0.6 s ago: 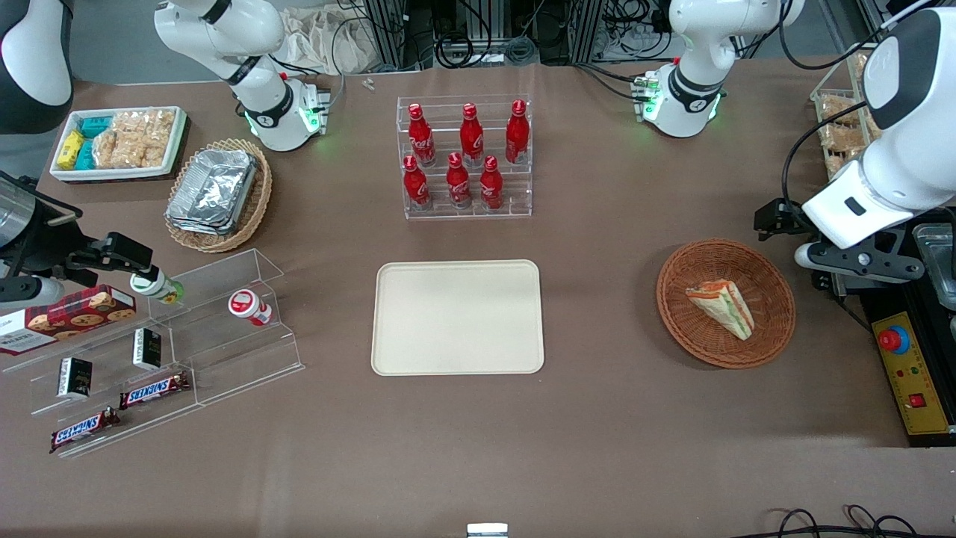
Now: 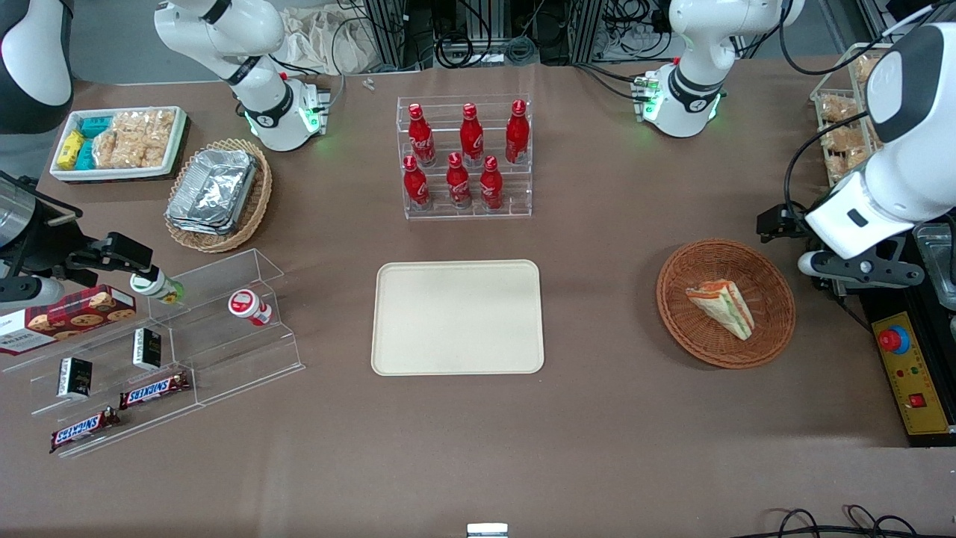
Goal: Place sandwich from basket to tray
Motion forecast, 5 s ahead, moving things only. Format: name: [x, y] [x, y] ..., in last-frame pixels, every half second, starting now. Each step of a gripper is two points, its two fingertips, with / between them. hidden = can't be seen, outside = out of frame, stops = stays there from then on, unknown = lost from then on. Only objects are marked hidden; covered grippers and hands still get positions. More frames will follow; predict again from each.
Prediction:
wrapped triangular sandwich: [723, 308] [723, 308] [723, 308] [723, 308] [723, 308] [723, 308] [734, 300] [752, 286] [729, 270] [571, 303] [523, 318]
gripper: [762, 239]/[820, 246] [760, 265]/[811, 258] [735, 283]/[772, 261] [722, 297]/[754, 273] [712, 302]/[743, 278] [712, 305]/[731, 286] [720, 309]/[726, 302] [750, 281]/[757, 275] [720, 253]/[729, 248] [563, 282]/[571, 281] [520, 306]/[527, 305]

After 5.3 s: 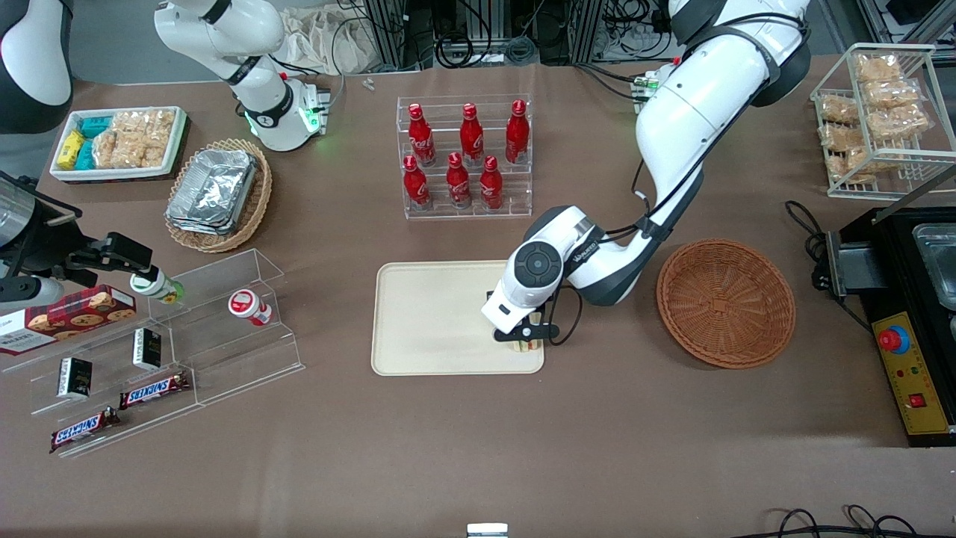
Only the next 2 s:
gripper: [510, 307]/[522, 306] [502, 311]/[540, 307] [585, 308]/[633, 299] [680, 289]/[734, 285] [750, 261]/[806, 263]

